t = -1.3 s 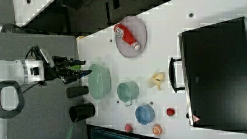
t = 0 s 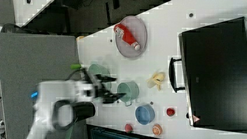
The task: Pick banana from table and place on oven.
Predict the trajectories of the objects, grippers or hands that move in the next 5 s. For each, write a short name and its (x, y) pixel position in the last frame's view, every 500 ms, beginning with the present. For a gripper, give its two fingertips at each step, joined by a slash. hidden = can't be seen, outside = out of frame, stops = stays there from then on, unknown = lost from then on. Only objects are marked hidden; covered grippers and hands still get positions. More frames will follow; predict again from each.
plush peeled banana: (156, 80) (156, 80) (157, 81) (157, 82) (148, 77) (137, 72) (126, 72) (135, 74) (179, 80) (192, 80) (206, 79)
black two-finger gripper: (117, 79)/(126, 94) (136, 75)/(145, 90) (147, 77)/(155, 88) (153, 81)/(160, 88) (146, 77)/(152, 83) (135, 72)/(140, 77) (123, 72)/(130, 78) (131, 75)/(139, 81) (175, 80)/(182, 88) (186, 79)/(194, 88) (190, 76)/(203, 92)

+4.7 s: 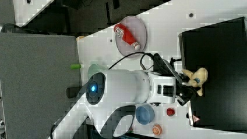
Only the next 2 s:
plush peeled banana: (197, 79) (207, 79) (206, 79) (204, 79) (204, 78)
black two-finger gripper: (191, 79)/(200, 88) (174, 77)/(187, 93) (130, 81)/(141, 97) (85, 85)/(95, 100) (62, 88)/(72, 102)

